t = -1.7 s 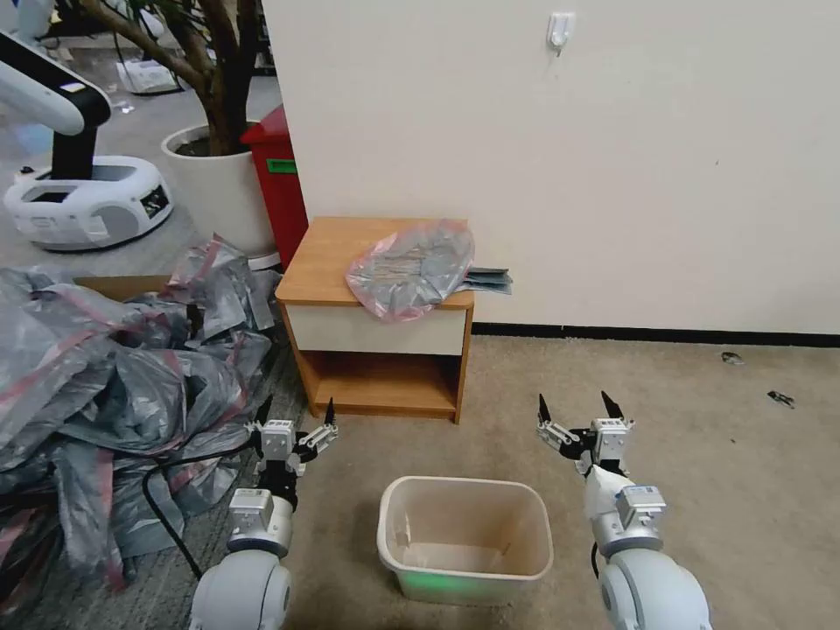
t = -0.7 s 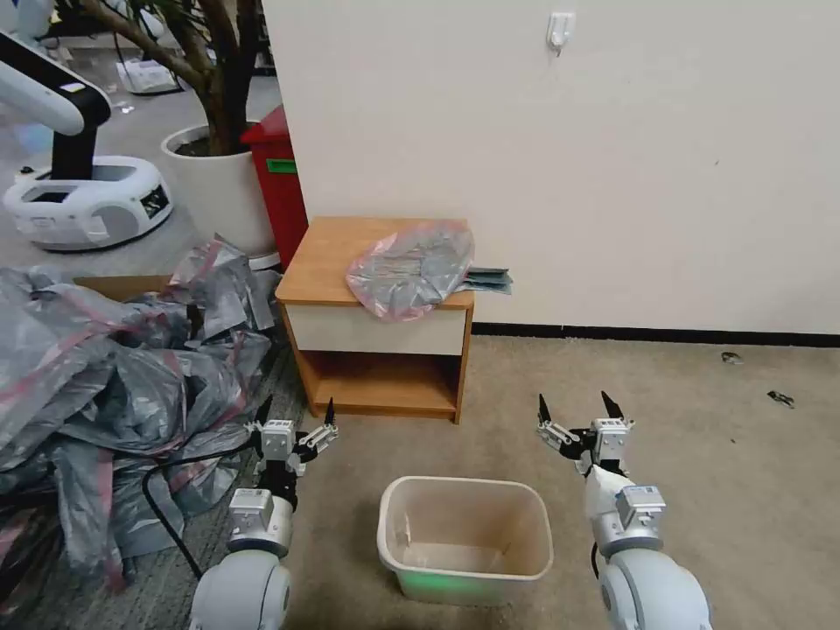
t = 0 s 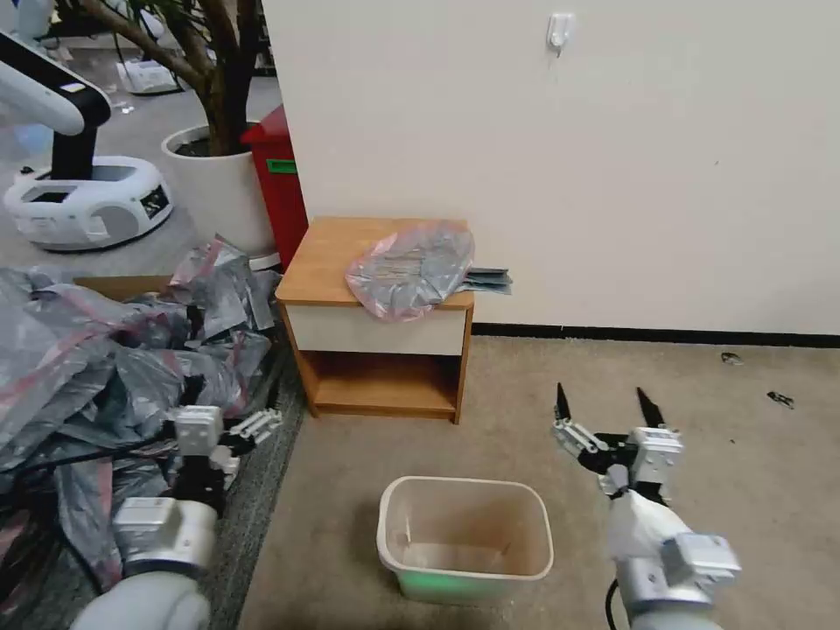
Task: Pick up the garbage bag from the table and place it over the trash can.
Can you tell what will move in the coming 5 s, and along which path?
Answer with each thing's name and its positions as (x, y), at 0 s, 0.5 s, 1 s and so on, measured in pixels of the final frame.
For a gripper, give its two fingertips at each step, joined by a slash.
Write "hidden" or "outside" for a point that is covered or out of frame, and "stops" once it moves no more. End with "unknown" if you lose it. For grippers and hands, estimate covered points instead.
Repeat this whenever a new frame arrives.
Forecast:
gray garbage bag with pink trim: (417, 270) (417, 270) (417, 270) (417, 270) (417, 270) (417, 270) (417, 270) (417, 270) (416, 272) (406, 292) (394, 449)
robot's left gripper: (204, 379)/(277, 381) (177, 370)/(259, 376) (148, 372)/(233, 373) (113, 370)/(202, 369) (110, 364)/(200, 365) (109, 365)/(199, 366) (109, 372)/(200, 372) (116, 378)/(207, 382) (129, 379)/(217, 384) (135, 382)/(223, 387) (152, 387)/(238, 392)
robot's right gripper: (639, 391)/(561, 386) (640, 404)/(565, 392) (631, 399)/(564, 380) (604, 384)/(556, 356) (572, 375)/(542, 341) (515, 328)/(516, 283) (502, 308)/(502, 264) (496, 296)/(495, 263) (498, 281)/(497, 271) (491, 278)/(491, 278) (465, 391)/(465, 391)

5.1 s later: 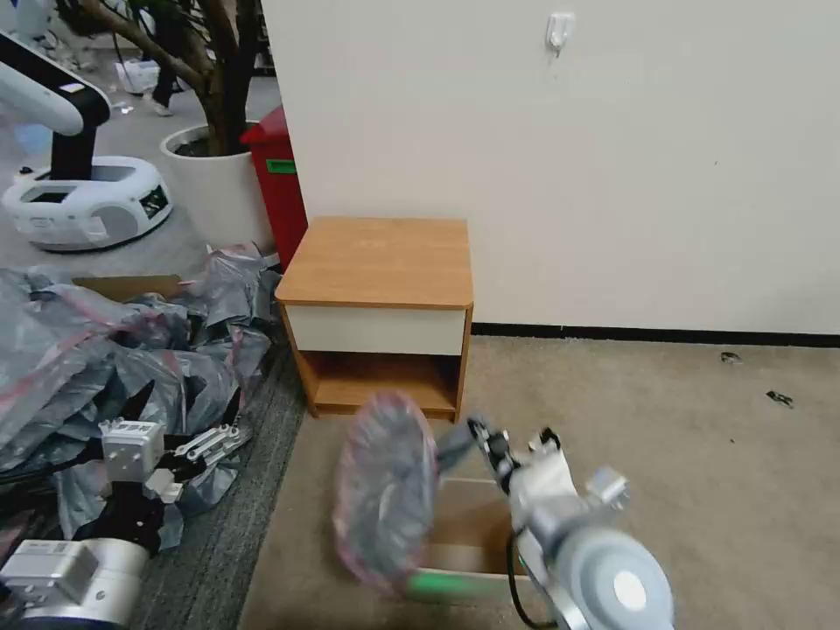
gray garbage bag with pink trim: (391, 487) (404, 512) (405, 525) (403, 527) (404, 528) (407, 528) (411, 528) (414, 521) (414, 504) (413, 485) (405, 458)
beige plastic trash can: (465, 538) (465, 538) (465, 538) (465, 538) (465, 538) (465, 538) (465, 539) (463, 536) (459, 527) (455, 514) (453, 486)
robot's left gripper: (154, 387)/(239, 392) (168, 385)/(251, 391) (172, 382)/(254, 390) (185, 382)/(266, 391) (283, 409)/(349, 432) (338, 478)/(399, 504) (369, 500)/(404, 511) (378, 505)/(404, 513) (387, 502)/(396, 504) (383, 464)/(387, 465) (370, 432)/(374, 432)
robot's right gripper: (471, 426)/(471, 425) (525, 478)/(525, 477) (513, 505)/(510, 500) (564, 531)/(538, 493) (598, 412)/(546, 395) (610, 413)/(555, 416) (627, 425)/(571, 422) (629, 428)/(574, 420) (617, 422)/(563, 414) (528, 465)/(475, 467) (471, 467)/(424, 455)

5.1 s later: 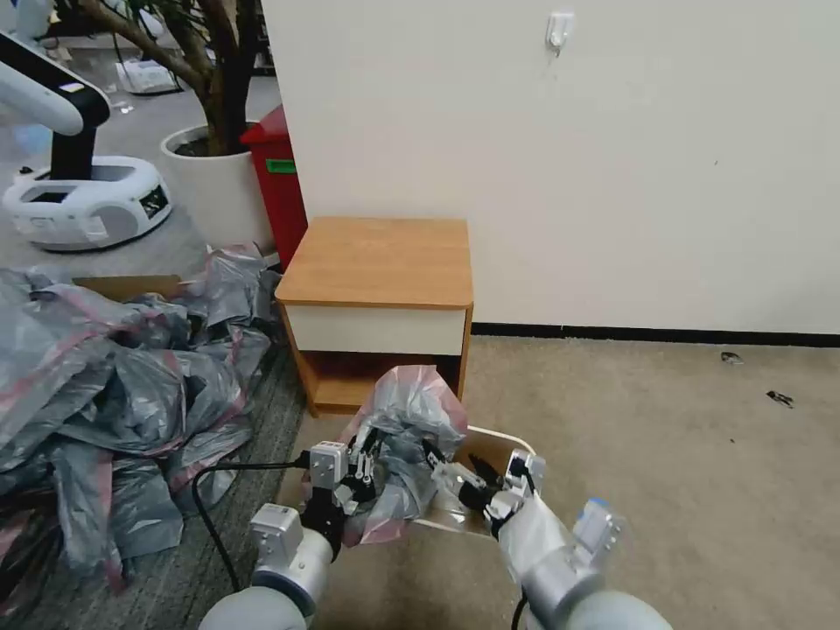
gray garbage bag with pink trim: (403, 453) (409, 446) (404, 452) (415, 450) (425, 444) (421, 436) (406, 421) (399, 403) (399, 399) stops
beige plastic trash can: (453, 480) (461, 474) (454, 475) (455, 482) (456, 484) (448, 467) (429, 442) (421, 425) (423, 421) (428, 419) (416, 413)
robot's left gripper: (371, 430)/(375, 431) (379, 427)/(383, 427) (371, 429)/(375, 429) (368, 438)/(372, 438) (375, 444)/(379, 444) (368, 441)/(372, 441) (348, 425)/(352, 424) (345, 411)/(349, 410) (343, 406)/(347, 406) (349, 411)/(353, 410) (345, 414)/(348, 413)
robot's right gripper: (471, 459)/(426, 445) (445, 445)/(424, 437) (442, 434)/(442, 433) (462, 412)/(462, 412) (496, 383)/(496, 383) (502, 392)/(490, 389) (472, 408)/(436, 403) (442, 438)/(394, 435) (414, 433)/(374, 425) (401, 432)/(383, 431) (406, 434)/(405, 434)

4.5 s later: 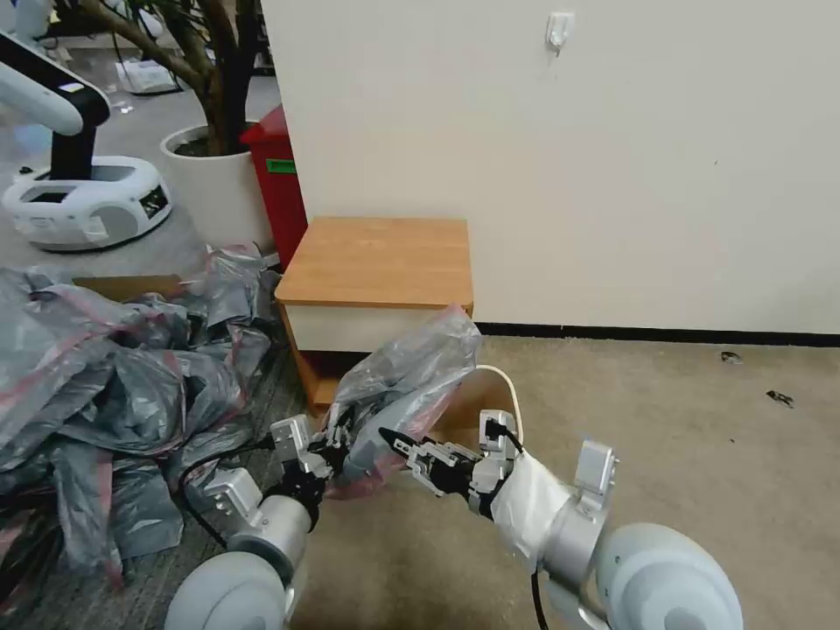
gray garbage bag with pink trim: (400, 400) (395, 397) (389, 394) (383, 391) (377, 390) (391, 400) (399, 404) (403, 403) (408, 400) (419, 407) (422, 410)
beige plastic trash can: (428, 419) (416, 413) (404, 408) (392, 403) (385, 400) (395, 404) (403, 408) (407, 406) (411, 404) (420, 411) (423, 415)
robot's left gripper: (349, 411)/(353, 410) (345, 414)/(348, 413) (319, 401)/(322, 399) (317, 401)/(320, 399) (313, 396)/(316, 394) (324, 398)/(327, 397) (332, 398)/(335, 397) (336, 396)/(339, 395) (339, 395)/(342, 394) (347, 400)/(351, 399) (352, 392)/(355, 390)
robot's right gripper: (401, 432)/(383, 431) (406, 434)/(405, 434) (425, 432)/(425, 432) (445, 429)/(443, 429) (498, 428)/(468, 421) (507, 356)/(465, 341) (493, 350)/(452, 336) (476, 345)/(453, 337) (464, 339)/(464, 339) (500, 337)/(500, 337) (504, 369)/(504, 369)

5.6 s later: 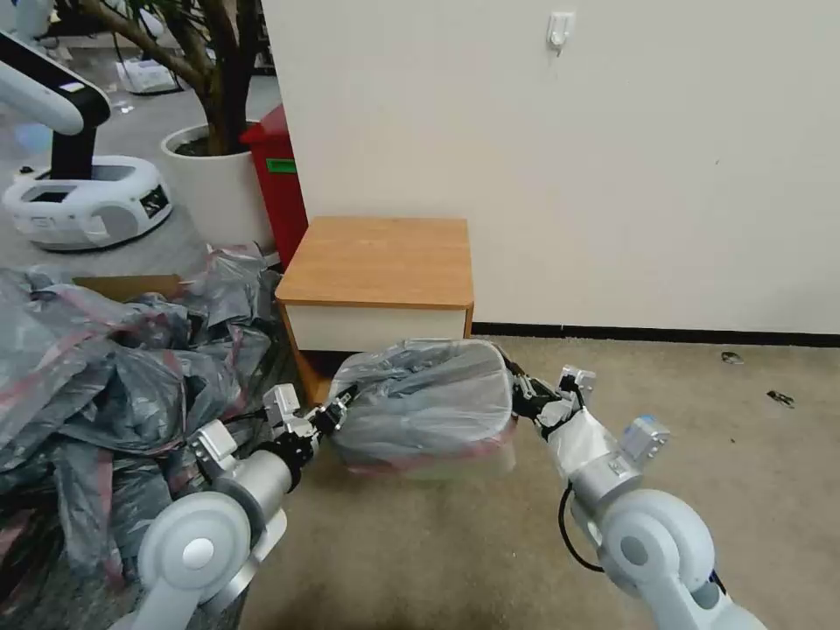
gray garbage bag with pink trim: (421, 407) (420, 406) (415, 399) (409, 394) (404, 402) (399, 406) (403, 407) (415, 405) (425, 401) (433, 397) (437, 400)
beige plastic trash can: (424, 411) (423, 409) (420, 403) (415, 401) (408, 407) (402, 410) (405, 411) (416, 410) (428, 408) (436, 406) (440, 408)
robot's left gripper: (354, 392)/(357, 390) (353, 389)/(355, 387) (344, 388)/(346, 387) (339, 393)/(342, 391) (333, 392)/(336, 391) (333, 379)/(336, 379) (338, 374)/(341, 374) (345, 365)/(348, 366) (363, 363)/(366, 364) (368, 361)/(372, 362) (375, 361)/(378, 362)
robot's right gripper: (497, 359)/(497, 359) (500, 367)/(500, 367) (510, 379)/(507, 379) (545, 383)/(522, 373) (554, 381)/(511, 363) (444, 351)/(411, 374) (401, 379)/(395, 385) (387, 398)/(387, 398) (401, 389)/(401, 389) (413, 384)/(412, 384) (418, 391)/(418, 391)

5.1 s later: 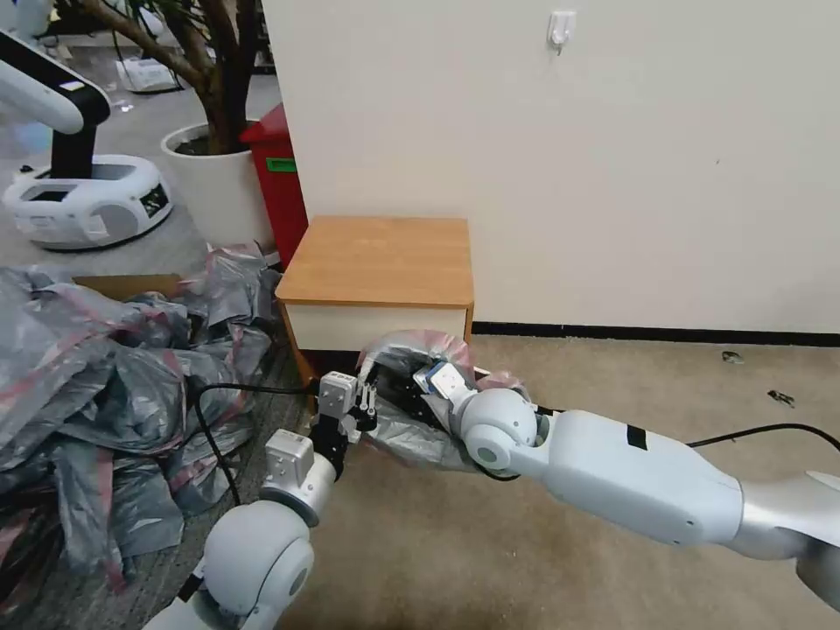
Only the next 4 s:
gray garbage bag with pink trim: (437, 400) (436, 400) (433, 407) (433, 443) (435, 499) (438, 513) stops
beige plastic trash can: (441, 408) (437, 408) (434, 414) (434, 451) (437, 509) (439, 523) stops
robot's left gripper: (376, 362)/(379, 363) (368, 368)/(371, 369) (368, 383)/(370, 383) (371, 425)/(374, 424) (360, 485)/(362, 485) (365, 499)/(379, 498) (325, 457)/(371, 458) (221, 387)/(287, 404) (220, 393)/(285, 409)
robot's right gripper: (419, 394)/(419, 394) (415, 406)/(415, 406) (422, 403)/(421, 403) (472, 364)/(471, 365) (599, 381)/(562, 384) (614, 392)/(545, 391) (621, 401)/(552, 397) (648, 433)/(576, 425) (654, 446)/(582, 438)

